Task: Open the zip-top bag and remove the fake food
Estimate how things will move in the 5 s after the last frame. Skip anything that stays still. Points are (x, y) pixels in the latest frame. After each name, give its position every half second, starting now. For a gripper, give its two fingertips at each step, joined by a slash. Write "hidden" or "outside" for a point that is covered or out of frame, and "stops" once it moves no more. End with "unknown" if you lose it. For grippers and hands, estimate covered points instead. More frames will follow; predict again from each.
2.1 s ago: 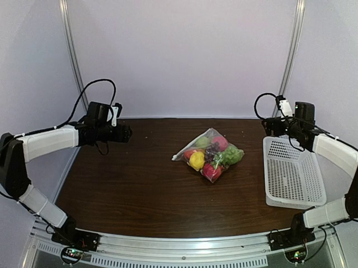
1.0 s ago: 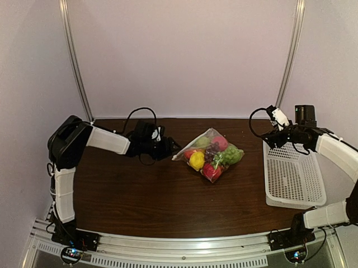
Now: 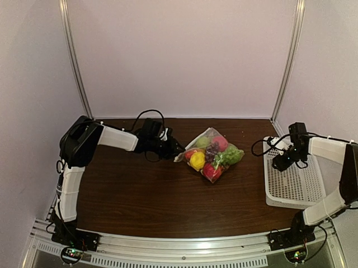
clear zip-top bag: (210, 154) (207, 153) (191, 146) (177, 146) (173, 160) (172, 164) (171, 165) (177, 162) (176, 159) (178, 162) (179, 161)
white perforated basket: (293, 173) (285, 173) (271, 173) stops
green fake apple: (203, 143) (199, 141) (188, 131) (186, 130) (179, 138) (179, 143) (180, 144) (186, 141) (187, 143) (189, 144) (189, 146)
red-orange fake mango: (194, 154) (191, 153) (183, 142) (175, 140) (176, 153) (172, 156) (169, 155) (176, 152) (173, 151) (175, 153) (175, 155)
yellow fake fruit: (197, 160) (196, 161) (182, 156) (165, 152) (168, 169) (163, 172) (161, 170) (167, 167) (162, 163) (164, 166) (164, 166)
robot's left gripper: (181, 154)/(185, 151) (179, 150)/(179, 150) (168, 131)/(168, 131) (172, 125)/(172, 126) (172, 139)/(172, 139) (167, 140)/(167, 140) (145, 133)/(154, 144) (146, 141)/(153, 154) (157, 146)/(160, 150) (158, 143)/(159, 143) (160, 147)/(160, 147)
robot's right gripper: (273, 166)/(280, 160) (256, 170)/(261, 164) (240, 139)/(244, 130) (214, 131)/(214, 117) (187, 137)/(185, 122) (176, 138)/(172, 125) (177, 138)/(176, 137) (182, 133)/(182, 133) (184, 135)/(184, 135) (184, 136)/(184, 136) (174, 138)/(171, 127)

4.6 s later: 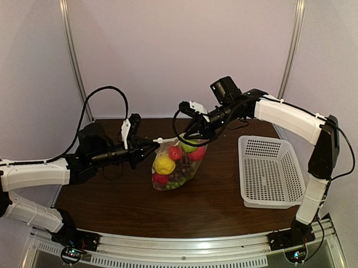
clear zip-top bag: (178, 161) (180, 161) (181, 162) (181, 162) (179, 161) (177, 161) (178, 163) (178, 165) (178, 168) stops
green fake apple: (189, 144) (189, 147) (190, 149) (189, 149) (187, 148) (185, 148) (184, 152) (185, 155) (186, 157) stops
red-orange fake mango: (175, 152) (176, 156) (176, 157) (175, 157) (171, 156) (169, 156) (169, 159) (170, 161) (170, 163) stops
yellow fake fruit: (164, 165) (163, 167) (164, 167) (163, 167) (160, 167) (159, 168) (159, 170) (159, 172) (160, 173) stops
robot's left gripper: (159, 144)/(159, 144) (160, 148)/(160, 148) (161, 148)/(161, 148) (160, 147)/(160, 147) (152, 144)/(152, 144) (148, 147)/(148, 147) (151, 150)/(151, 150) (153, 125)/(164, 134) (172, 135)/(182, 141) (175, 135)/(184, 142) (179, 149)/(186, 156)
robot's right gripper: (184, 138)/(184, 134) (169, 140)/(166, 128) (165, 149)/(162, 139) (162, 145)/(162, 144) (177, 138)/(176, 137) (209, 133)/(209, 132) (211, 131)/(210, 124) (198, 144)/(197, 136) (204, 143)/(203, 131) (209, 147)/(208, 134) (209, 148)/(208, 135)

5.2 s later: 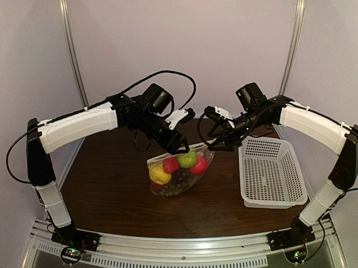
clear zip-top bag: (179, 169) (179, 169) (179, 169) (179, 166) (179, 168) (180, 167) (180, 146) (179, 151) (179, 155) (178, 152) (176, 151)
green fake apple: (187, 159) (187, 160) (187, 160) (187, 157) (187, 159) (187, 156) (187, 137) (194, 153) (195, 158) stops
red-orange fake mango: (171, 165) (171, 166) (171, 166) (171, 163) (171, 165) (172, 163) (178, 151) (181, 152) (182, 156) stops
yellow fake fruit: (160, 175) (160, 175) (160, 175) (160, 173) (160, 175) (161, 173) (166, 153) (166, 152) (167, 154) stops
robot's left gripper: (179, 143)/(188, 151) (180, 140)/(187, 146) (180, 143)/(186, 148) (184, 144)/(184, 144) (181, 144)/(186, 149) (183, 150)/(183, 150) (179, 114)/(179, 114) (185, 136)/(185, 136) (186, 140)/(186, 140) (187, 134)/(187, 134) (187, 135)/(187, 135)
robot's right gripper: (209, 149)/(209, 136) (210, 149)/(209, 136) (210, 149)/(209, 136) (210, 149)/(210, 136) (210, 149)/(210, 136) (210, 148)/(210, 137) (208, 132)/(208, 122) (199, 150)/(198, 140) (197, 158)/(197, 150) (192, 161)/(197, 146) (189, 165)/(195, 151)

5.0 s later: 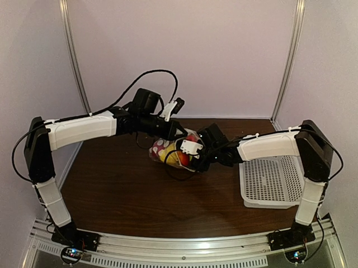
clear zip-top bag: (176, 151) (177, 149) (178, 147) (179, 148) (179, 149) (180, 150) (180, 150) (178, 148) (175, 146) (174, 145) (172, 144)
green fake apple: (196, 157) (197, 153) (214, 150) (262, 147) (261, 154) (260, 161) (256, 163) stops
red-orange fake mango: (183, 155) (182, 153) (182, 151) (183, 151) (183, 152) (183, 153) (183, 153) (182, 151) (181, 149) (179, 147) (176, 144)
robot's left gripper: (187, 135)/(187, 135) (186, 132)/(186, 132) (184, 131)/(184, 131) (183, 133)/(183, 133) (183, 134)/(183, 134) (185, 134)/(185, 134) (185, 135)/(185, 135) (183, 132)/(183, 132) (176, 128)/(176, 128) (174, 124)/(174, 124) (170, 125)/(170, 124)
robot's right gripper: (189, 164)/(195, 150) (188, 161)/(192, 145) (208, 154)/(211, 139) (254, 150)/(262, 142) (253, 160)/(261, 154) (251, 156)/(264, 148) (225, 140)/(232, 128) (195, 153)/(198, 145) (181, 146)/(187, 138) (175, 149)/(185, 138) (173, 145)/(179, 138)

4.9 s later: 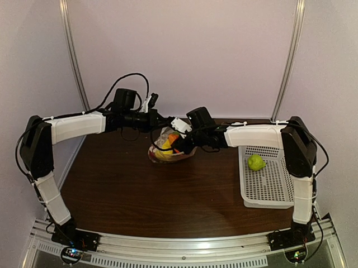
clear zip-top bag: (172, 145) (174, 144) (181, 148) (182, 148) (182, 148) (182, 148) (182, 148) (182, 148) (182, 149) (183, 151) (182, 153)
red-orange fake mango: (176, 145) (180, 137) (194, 127) (217, 116) (241, 134) (265, 153) (272, 160) stops
yellow fake fruit: (164, 151) (167, 152) (174, 158) stops
robot's left gripper: (170, 124)/(170, 124) (169, 123)/(169, 123) (169, 124)/(169, 124) (170, 125)/(170, 125) (170, 123)/(170, 123) (170, 123)/(170, 123) (170, 123)/(170, 123) (171, 123)/(171, 123) (176, 127)/(176, 127) (176, 129)/(176, 129) (175, 135)/(175, 135)
robot's right gripper: (173, 146)/(180, 138) (172, 140)/(177, 132) (194, 119)/(198, 113) (219, 109)/(225, 105) (265, 139)/(272, 135) (268, 153)/(275, 150) (265, 160)/(273, 156) (259, 136)/(268, 131) (198, 126)/(202, 117) (179, 157)/(180, 148) (177, 168)/(177, 149)

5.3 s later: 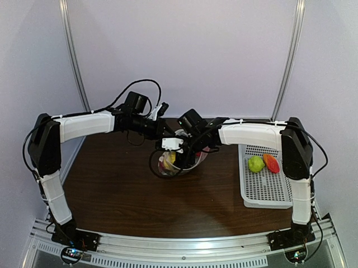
clear zip-top bag: (182, 154) (183, 153) (188, 155) (192, 157) stops
yellow fake fruit: (172, 160) (176, 156) (184, 150) (189, 149) (185, 163) (185, 167) (186, 172) (187, 172) (187, 171) (189, 159) (193, 143)
robot's right gripper: (173, 169)/(174, 150) (173, 161)/(176, 148) (187, 159)/(189, 145) (181, 135)/(186, 123) (186, 144)/(190, 131) (183, 166)/(186, 147) (186, 174)/(186, 159) (189, 164)/(190, 157) (191, 165)/(192, 153) (194, 171)/(193, 165) (195, 151)/(195, 145)

